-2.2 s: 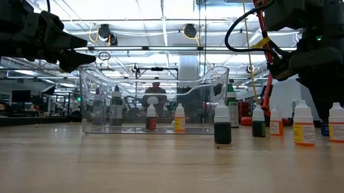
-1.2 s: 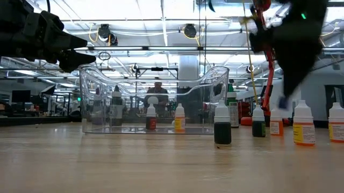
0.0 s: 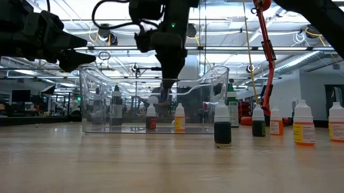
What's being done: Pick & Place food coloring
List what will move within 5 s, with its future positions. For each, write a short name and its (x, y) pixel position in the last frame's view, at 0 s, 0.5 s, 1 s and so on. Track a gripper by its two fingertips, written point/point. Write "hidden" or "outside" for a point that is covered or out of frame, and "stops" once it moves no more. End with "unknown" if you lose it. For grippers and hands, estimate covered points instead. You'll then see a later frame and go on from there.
blue food coloring bottle: (165, 96) (169, 106) (172, 115) stops
robot's right gripper: (169, 89)/(169, 89) (173, 107)/(174, 107) (178, 117)/(179, 116) (176, 107)/(177, 107) (224, 61)/(226, 63) (263, 71)/(261, 70) (273, 81)/(271, 80) (275, 91)/(273, 91) (273, 101)/(272, 101) (276, 110)/(274, 110) (276, 119)/(274, 118)

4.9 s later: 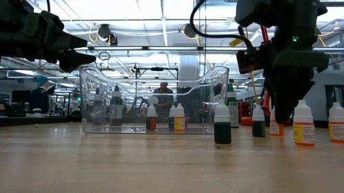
orange food coloring bottle: (276, 122) (276, 122) (276, 122) (235, 75) (189, 33) (174, 65) (192, 106) (190, 112) (187, 114) (184, 116) (183, 117)
robot's right gripper: (276, 118)/(274, 117) (273, 119)/(272, 118) (272, 118)/(272, 118) (245, 74)/(245, 74) (185, 27)/(185, 29) (171, 68)/(171, 69) (194, 110)/(194, 109) (189, 113)/(188, 113) (185, 112)/(184, 112) (183, 112)/(183, 112) (180, 74)/(182, 78)

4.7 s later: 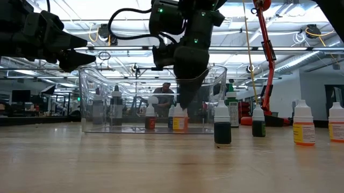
purple food coloring bottle: hidden hidden hidden hidden hidden hidden hidden hidden (167, 14) (189, 75) (193, 99)
robot's right gripper: (183, 109)/(184, 109) (200, 51)/(202, 57) outside outside outside outside outside outside (166, 7)/(166, 10) (198, 87)/(198, 88) (193, 96)/(193, 96)

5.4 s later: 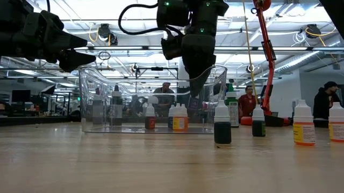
blue food coloring bottle: (173, 117) (173, 117) (173, 117) (175, 117) (187, 117) (197, 117) stops
purple food coloring bottle: (194, 99) (199, 115) (198, 117) (200, 117) hidden hidden hidden hidden hidden hidden hidden
clear plastic bin: (153, 102) (154, 102) (154, 102) (159, 102) (173, 102) (183, 102) stops
red food coloring bottle: (150, 117) (150, 117) (150, 117) (154, 117) (165, 117) (175, 117) stops
yellow-labeled food coloring bottle: (178, 118) (180, 118) (180, 118) (183, 118) (196, 118) (207, 118) stops
robot's right gripper: (194, 96)/(194, 97) (199, 114)/(198, 114) (197, 113)/(198, 113) (207, 90)/(208, 92) (238, 66)/(238, 68) (236, 32)/(237, 37) (319, 47)/(314, 49) (338, 94)/(328, 89) (322, 97)/(313, 92) (340, 120)/(327, 112) (339, 121)/(327, 114)

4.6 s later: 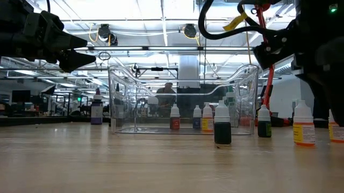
yellow-labeled food coloring bottle: (337, 123) (337, 123) (330, 121) (302, 79) hidden hidden hidden (196, 96) (190, 104) (191, 115) (192, 116)
robot's right gripper: (340, 121)/(327, 113) (338, 120)/(329, 114) (329, 120)/(326, 119) (303, 78)/(301, 78) outside outside (186, 58)/(186, 59) (204, 98)/(203, 98) (192, 102)/(192, 102) (195, 113)/(194, 113) (192, 98)/(190, 100)

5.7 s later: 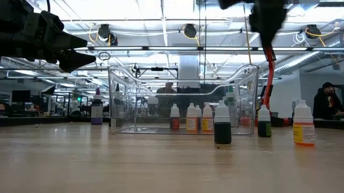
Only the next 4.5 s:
green food coloring bottle: (264, 122) (263, 122) (263, 122) (263, 122) (263, 122) (263, 122) (284, 100) (243, 38) (198, 24) (156, 71)
robot's right gripper: (259, 34)/(259, 45) (283, 100)/(280, 101) (273, 124)/(271, 123) (256, 105)/(255, 106) (257, 112)/(256, 113) (258, 114)/(257, 115) (278, 94)/(277, 96) outside outside (157, 81)/(158, 82)

